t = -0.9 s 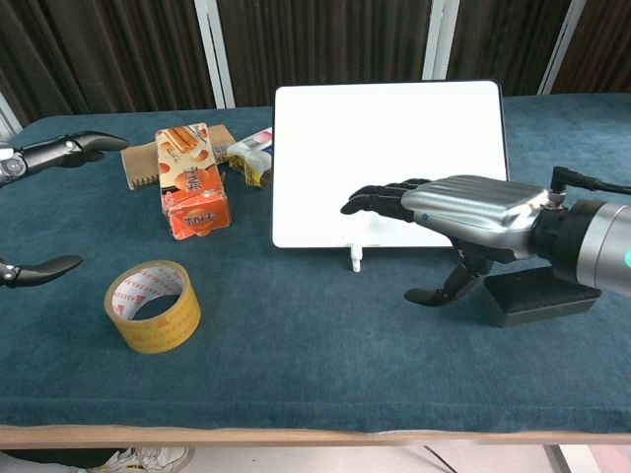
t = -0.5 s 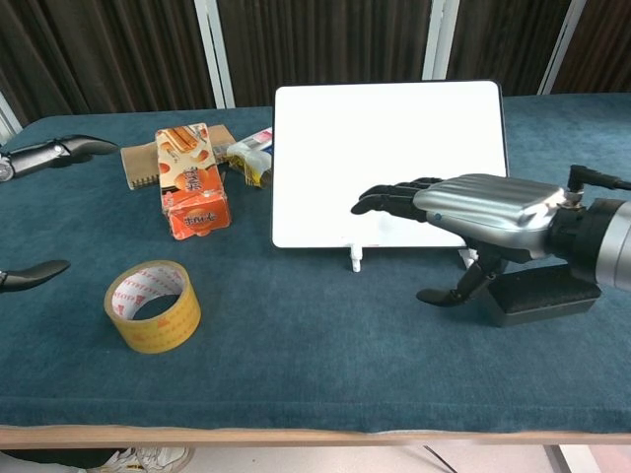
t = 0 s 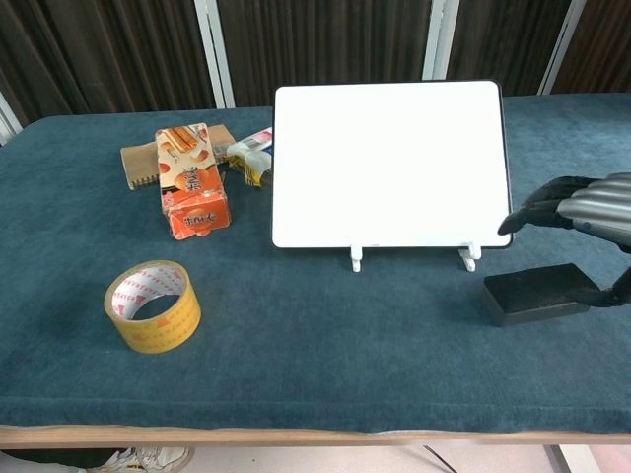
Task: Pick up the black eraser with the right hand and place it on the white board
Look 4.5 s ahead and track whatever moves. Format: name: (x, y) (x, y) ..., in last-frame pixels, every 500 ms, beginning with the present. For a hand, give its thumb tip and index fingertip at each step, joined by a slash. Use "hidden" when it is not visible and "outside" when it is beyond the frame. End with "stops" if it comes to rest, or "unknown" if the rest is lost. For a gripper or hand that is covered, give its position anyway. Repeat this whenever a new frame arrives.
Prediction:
black eraser: (541, 294) (541, 294) (543, 293) (540, 290) (524, 267) (456, 191) (409, 138) stops
right robot hand: (569, 295)/(499, 232) (573, 317)/(515, 263) (557, 313)/(517, 273) (551, 310)/(515, 272) (535, 288)/(502, 250) (467, 211)/(438, 173) (418, 158)/(394, 121) (422, 158)/(381, 98) (448, 176)/(393, 94) outside

